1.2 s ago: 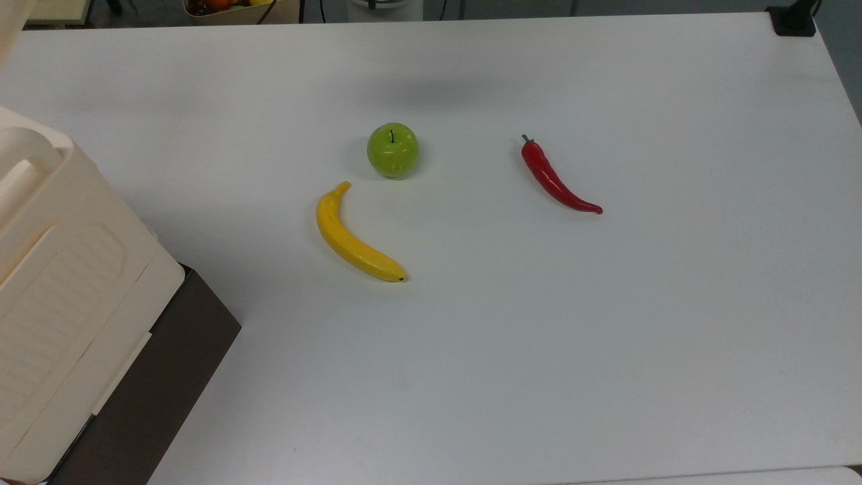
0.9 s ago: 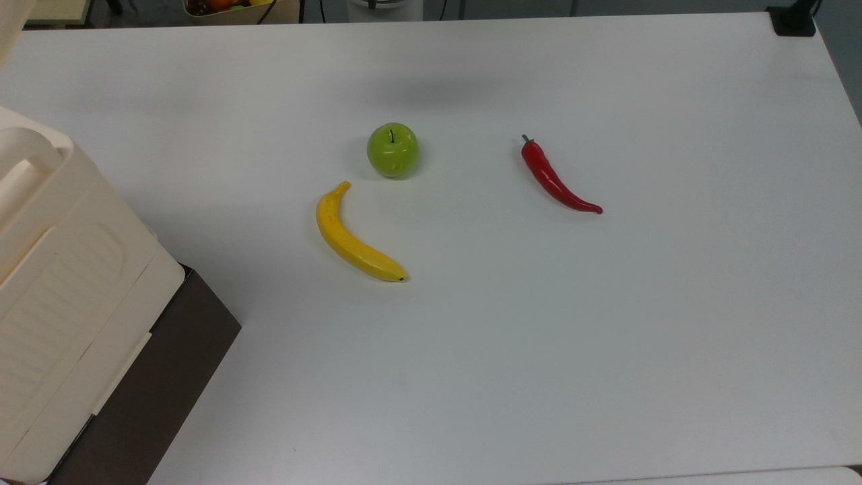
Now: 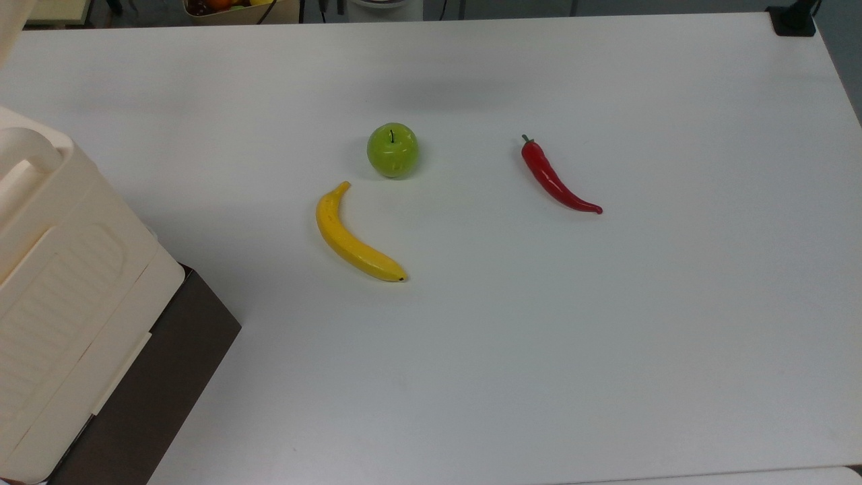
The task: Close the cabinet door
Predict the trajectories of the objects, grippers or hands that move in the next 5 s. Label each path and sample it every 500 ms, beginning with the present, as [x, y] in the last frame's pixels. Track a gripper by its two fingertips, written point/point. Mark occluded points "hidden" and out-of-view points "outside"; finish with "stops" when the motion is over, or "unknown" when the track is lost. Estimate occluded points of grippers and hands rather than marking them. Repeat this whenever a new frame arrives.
cream cabinet door: [5, 16] [5, 16] [5, 16] [5, 16] [5, 16] [5, 16] [8, 17] [24, 24] [55, 64] [72, 134] [57, 172]
gripper: [324, 11]/[341, 14] [308, 6]/[308, 6] outside outside outside outside outside outside [4, 5]/[5, 5] [63, 68]/[64, 69] [60, 133]/[60, 133]

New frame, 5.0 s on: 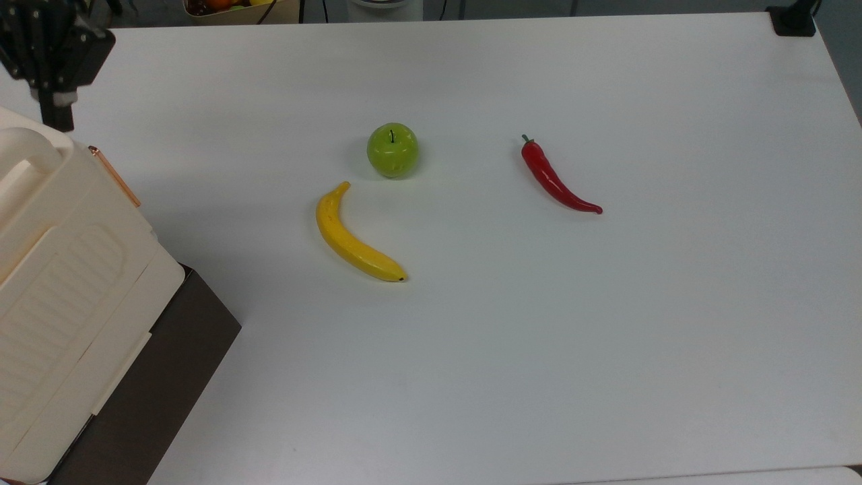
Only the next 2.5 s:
gripper: [60, 132]/[61, 132] [41, 151]/[42, 151] [77, 162]/[78, 162] [223, 110]/[224, 111] [353, 62]/[354, 62] [372, 55]/[374, 55]

